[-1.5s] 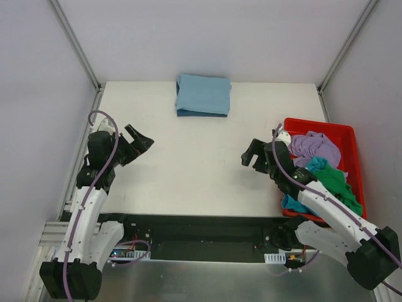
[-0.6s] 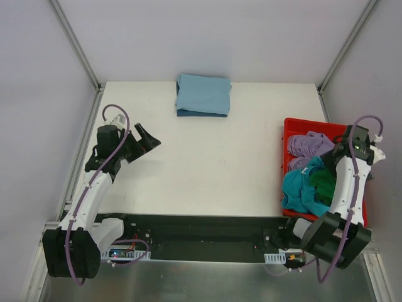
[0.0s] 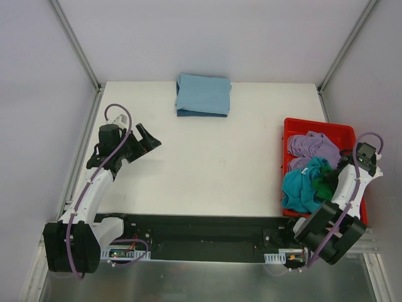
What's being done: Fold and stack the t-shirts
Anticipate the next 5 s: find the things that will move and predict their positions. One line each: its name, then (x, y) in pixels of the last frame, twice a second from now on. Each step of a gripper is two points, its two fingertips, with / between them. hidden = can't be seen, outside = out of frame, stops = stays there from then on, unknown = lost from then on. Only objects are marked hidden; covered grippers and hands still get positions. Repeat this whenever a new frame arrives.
green t-shirt: (329, 185) (310, 159) (291, 133) (214, 138) (202, 167) (202, 167) (202, 167) (201, 166) (197, 166) (199, 160) (200, 143)
robot's left gripper: (145, 151)/(160, 142) (145, 151)/(160, 142) (146, 151)/(161, 142) (147, 152)/(162, 143) (152, 154)/(167, 146) (178, 185)/(196, 184) (190, 190)/(190, 190) (179, 183)/(179, 183) (162, 178)/(162, 178) (144, 160)/(145, 159) (134, 99)/(135, 99)
robot's right gripper: (329, 185)/(335, 194) (345, 177)/(345, 178) (335, 134)/(335, 135) (212, 127)/(213, 127) (228, 165)/(248, 163) (236, 160)/(256, 161) (235, 160)/(255, 160) (218, 165)/(233, 154) (218, 160)/(226, 153) (241, 142)/(241, 142) (270, 101)/(270, 101)

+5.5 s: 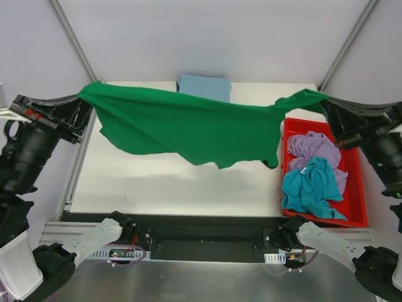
green t-shirt: (201, 128) (216, 146) (212, 169) (204, 170) (204, 169) (204, 167) (205, 159) stops
robot's left gripper: (96, 89)/(97, 89) (122, 69)/(123, 69) (144, 109)/(165, 107) (134, 133)/(156, 126) (140, 156)/(160, 148) (143, 151)/(161, 142) (144, 143)/(162, 134) (119, 182)/(134, 165) (123, 199)/(130, 187) (126, 193)/(130, 185) (130, 185)/(130, 185)
robot's right gripper: (321, 95)/(321, 95) (323, 53)/(323, 53) (233, 97)/(251, 91) (242, 123)/(264, 121) (237, 159)/(256, 160) (242, 152)/(261, 154) (243, 142)/(261, 146) (246, 152)/(267, 153) (245, 161)/(264, 162) (244, 162)/(263, 163) (240, 168)/(259, 167)

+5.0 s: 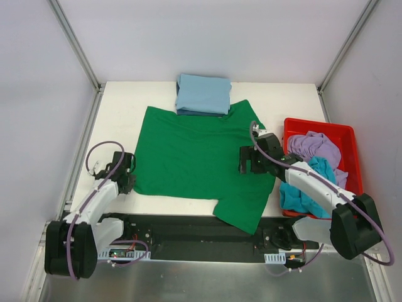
green t-shirt: (205, 159) (205, 159) (205, 159) (205, 159) (205, 156) (205, 149) (205, 143) stops
robot's left gripper: (130, 185)/(130, 185) (130, 183)/(130, 183) (130, 183)/(130, 183) (129, 182)/(130, 182) (129, 177)/(129, 177) (132, 164)/(132, 164) (133, 149)/(134, 149) (126, 147)/(140, 132) (146, 156)/(160, 142) (152, 154)/(165, 140) (141, 160)/(156, 145)
robot's right gripper: (239, 169)/(259, 167) (233, 216)/(247, 208) (244, 233)/(250, 230) (249, 228)/(249, 228) (255, 204)/(255, 204) (262, 163)/(262, 163) (262, 143)/(262, 143) (250, 130)/(264, 130) (235, 154)/(253, 159) (220, 148)/(237, 154) (217, 133)/(234, 138)

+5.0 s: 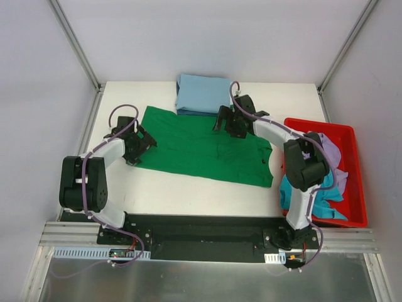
green t-shirt: (205, 145) (205, 147) (207, 162) (204, 170) (203, 172) stops
robot's left gripper: (141, 160)/(156, 145) (142, 165)/(156, 150) (137, 190)/(151, 174) (135, 200)/(148, 182) (128, 193)/(141, 175) (126, 139)/(141, 124) (128, 137)/(138, 130) (131, 143)/(134, 141) (132, 144)/(133, 144) (133, 145)/(133, 145) (135, 147)/(135, 147)
robot's right gripper: (215, 130)/(232, 135) (233, 166)/(251, 170) (237, 181)/(255, 186) (238, 189)/(256, 193) (238, 182)/(256, 186) (238, 122)/(257, 126) (243, 112)/(260, 116) (238, 108)/(255, 112) (232, 112)/(245, 114) (237, 120)/(238, 120) (241, 128)/(241, 128)

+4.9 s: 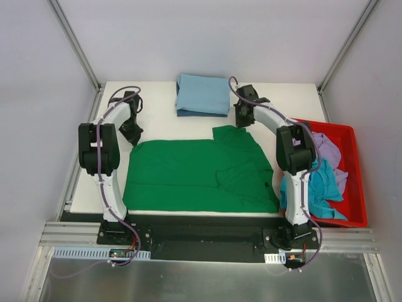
green t-shirt: (203, 173) (202, 179) (201, 183) (201, 185) (201, 186) (200, 186) (200, 185) (200, 183) (201, 180) (210, 167) (219, 153)
robot's left gripper: (134, 145)/(134, 145) (129, 160)/(129, 160) (123, 167)/(124, 167) (121, 176)/(125, 173) (122, 171)/(139, 156) (141, 180)/(159, 169) (139, 180)/(158, 169) (138, 180)/(157, 169) (139, 182)/(157, 170) (155, 184)/(173, 172) (165, 179)/(183, 167)
robot's right gripper: (240, 126)/(240, 126) (247, 144)/(247, 144) (257, 159)/(257, 159) (255, 180)/(255, 180) (238, 184)/(255, 184) (221, 180)/(235, 180) (211, 203)/(222, 196) (217, 194)/(233, 188) (226, 174)/(245, 179) (236, 136)/(251, 145) (246, 118)/(261, 125)

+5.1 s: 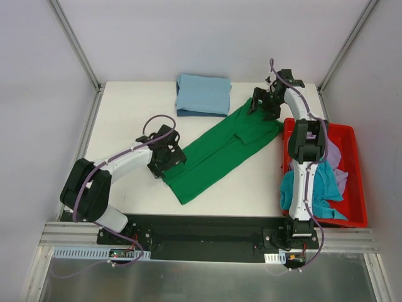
green t-shirt: (221, 150) (221, 150) (221, 150) (222, 150) (213, 154) (205, 165) (211, 160) (214, 158) stops
robot's left gripper: (165, 175)/(183, 163) (147, 179)/(163, 168) (157, 171)/(163, 168) (162, 168)/(163, 168) (149, 176)/(149, 176) (137, 171)/(137, 171) (164, 147)/(164, 146) (182, 139)/(182, 139) (182, 143)/(194, 139) (149, 148)/(168, 138) (139, 165)/(157, 153)
robot's right gripper: (248, 115)/(263, 120) (199, 165)/(214, 152) (176, 205)/(186, 189) (178, 204)/(183, 195) (176, 212)/(176, 212) (162, 212)/(162, 212) (199, 180)/(199, 180) (217, 170)/(217, 170) (218, 175)/(230, 171) (199, 178)/(216, 169) (196, 169)/(213, 163)

